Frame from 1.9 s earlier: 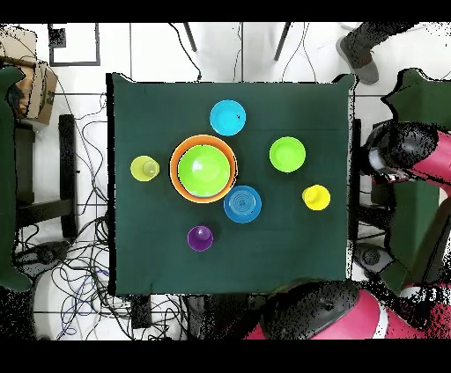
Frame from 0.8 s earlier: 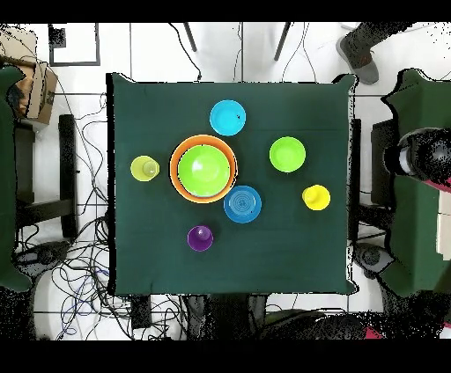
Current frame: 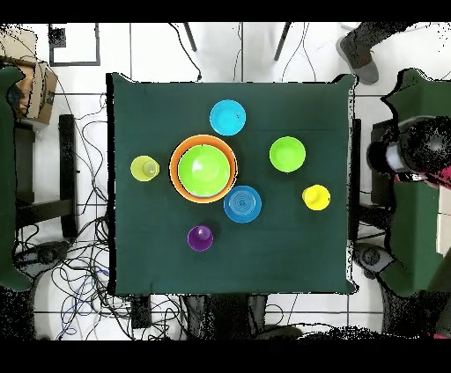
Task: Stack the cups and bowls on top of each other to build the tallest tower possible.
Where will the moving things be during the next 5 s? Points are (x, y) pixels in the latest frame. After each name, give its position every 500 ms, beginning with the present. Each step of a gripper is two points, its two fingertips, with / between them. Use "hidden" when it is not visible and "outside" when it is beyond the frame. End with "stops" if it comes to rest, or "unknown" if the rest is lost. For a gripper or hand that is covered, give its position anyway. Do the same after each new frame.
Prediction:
gripper: (401, 158)/(401, 158) (377, 149)/(377, 149) (354, 156)/(354, 156) (325, 154)/(325, 154) (299, 147)/(299, 147) (300, 137)/(300, 137) (315, 136)/(315, 136) (315, 137)/(315, 137) (308, 140)/(308, 140) (310, 139)/(310, 139) (315, 138)/(315, 138)

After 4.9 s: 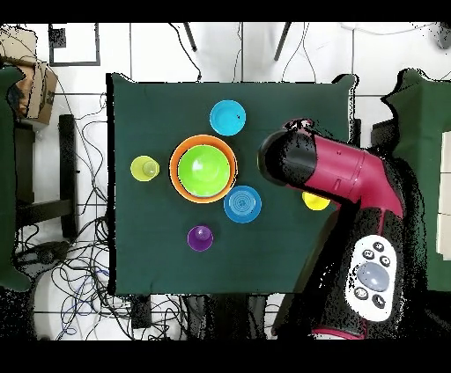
gripper: (314, 138)/(314, 138) (315, 138)/(315, 138) (308, 145)/(308, 145) (306, 148)/(306, 148) (307, 148)/(307, 148) (310, 148)/(310, 148) (315, 147)/(315, 147) (327, 142)/(327, 142) (333, 131)/(339, 147) stops

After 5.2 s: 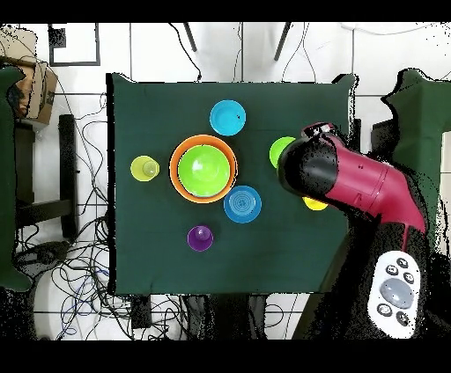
gripper: (331, 133)/(337, 148) (321, 139)/(327, 154) (318, 140)/(324, 155) (314, 140)/(320, 154) (310, 142)/(316, 156) (310, 142)/(316, 156) (316, 143)/(321, 157) (315, 144)/(320, 158) (301, 150)/(307, 163) (297, 153)/(303, 166) (305, 157)/(305, 157)

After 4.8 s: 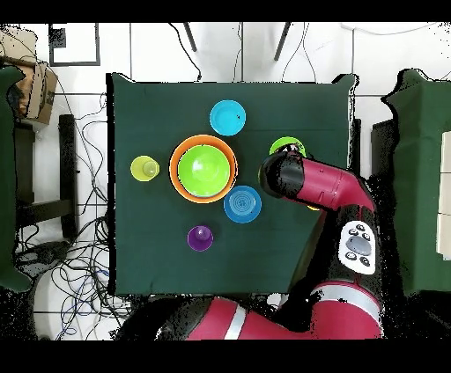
gripper: (299, 153)/(304, 164) (307, 157)/(307, 157) (309, 150)/(312, 157) (309, 145)/(315, 158) (309, 143)/(315, 156) (307, 148)/(313, 161) (309, 168)/(314, 181) (317, 176)/(321, 191) (323, 177)/(327, 192) (318, 177)/(323, 191) (316, 174)/(320, 188)

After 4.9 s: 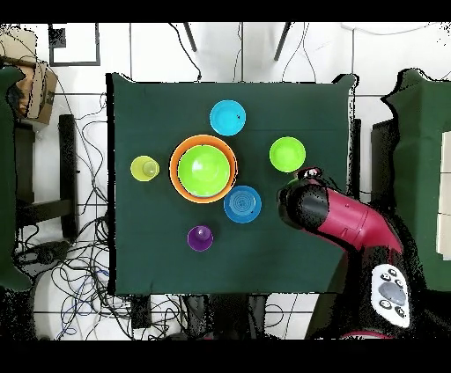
gripper: (316, 175)/(320, 189) (315, 172)/(320, 185) (314, 174)/(319, 186) (316, 175)/(321, 188) (320, 177)/(324, 189) (323, 175)/(327, 188) (324, 173)/(329, 185) (325, 174)/(329, 186) (325, 171)/(328, 184) (323, 168)/(325, 181) (322, 165)/(323, 178)

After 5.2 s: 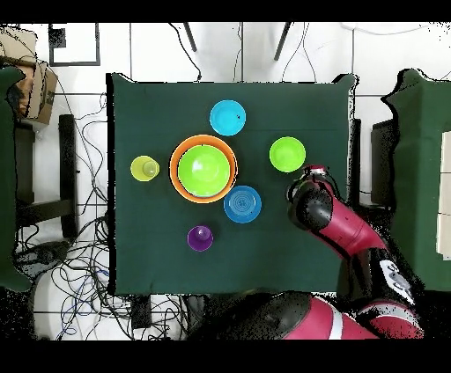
gripper: (319, 168)/(320, 181) (311, 174)/(312, 187) (302, 179)/(303, 192) (305, 178)/(306, 192) (308, 182)/(309, 195) (308, 180)/(310, 193) (309, 181)/(311, 194) (312, 186)/(314, 199) (313, 193)/(313, 193) (314, 193)/(314, 193) (317, 185)/(317, 185)

